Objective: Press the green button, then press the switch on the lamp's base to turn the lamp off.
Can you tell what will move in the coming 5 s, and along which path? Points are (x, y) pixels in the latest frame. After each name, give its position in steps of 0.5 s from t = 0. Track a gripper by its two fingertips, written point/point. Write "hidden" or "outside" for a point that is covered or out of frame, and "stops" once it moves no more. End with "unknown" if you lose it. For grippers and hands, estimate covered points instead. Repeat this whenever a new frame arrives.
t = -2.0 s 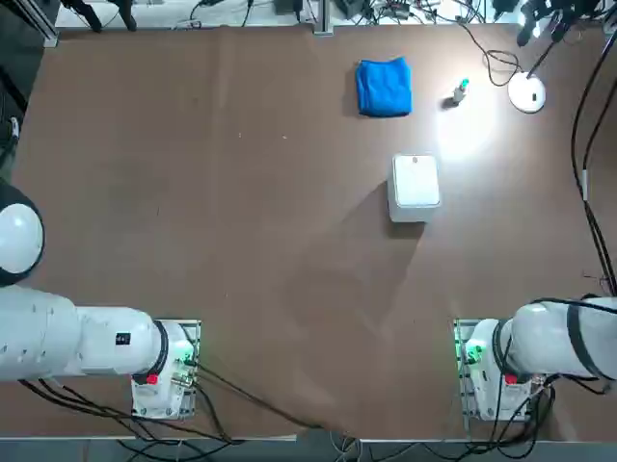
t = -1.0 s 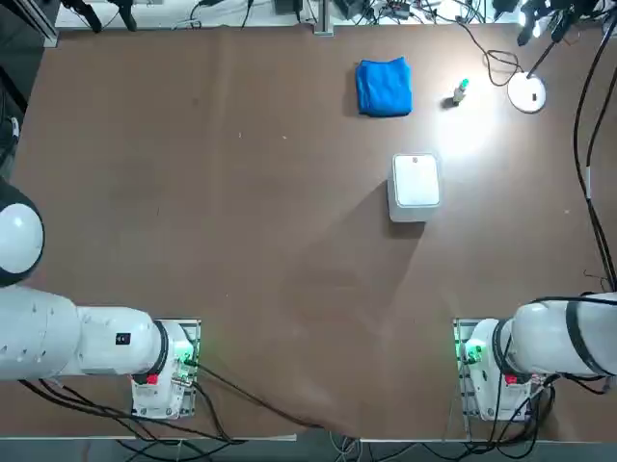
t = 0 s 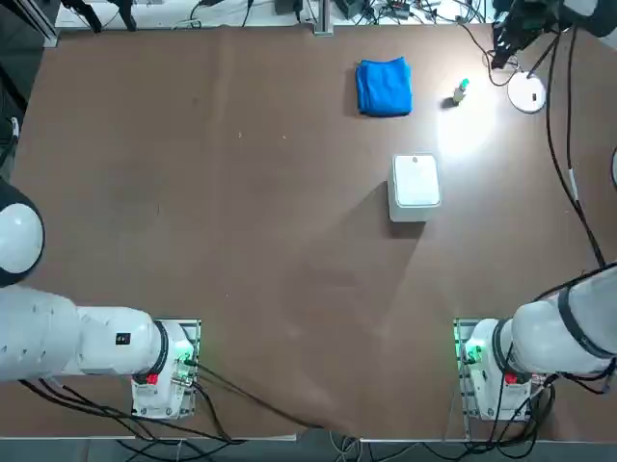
right gripper: (495, 67)/(500, 67) (475, 76)/(479, 76) (471, 76)/(475, 76) (468, 75)/(471, 75) (464, 77)/(468, 77) (462, 79)/(466, 79) (462, 79)/(465, 80) (461, 81)/(464, 82) (460, 83)/(464, 84) (460, 77)/(464, 77) (464, 65)/(469, 65)

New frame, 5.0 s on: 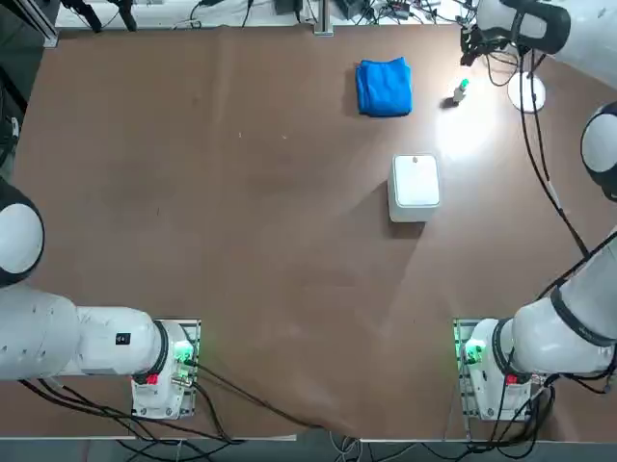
right gripper: (464, 65)/(469, 65) (495, 88)/(500, 88) (529, 114)/(533, 115) (547, 126)/(551, 127) (545, 118)/(549, 119) (538, 106)/(542, 107) (536, 103)/(539, 103) (533, 99)/(537, 100) (531, 99)/(535, 100) (532, 101)/(536, 102) (534, 104)/(540, 105)

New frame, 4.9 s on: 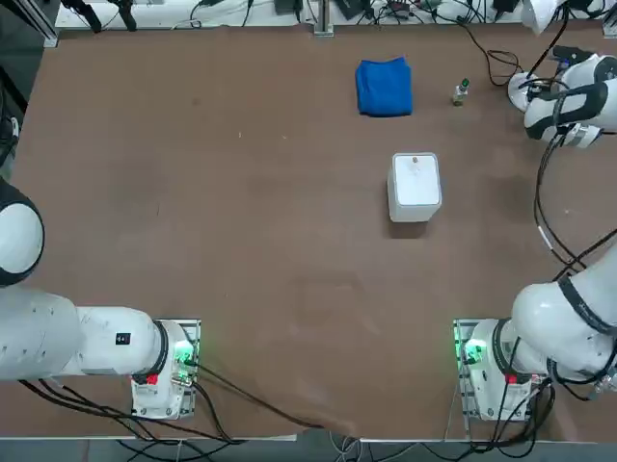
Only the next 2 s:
right gripper: (533, 102)/(537, 103) (538, 110)/(550, 112) (536, 99)/(557, 99) (528, 67)/(558, 64) (519, 35)/(558, 30)

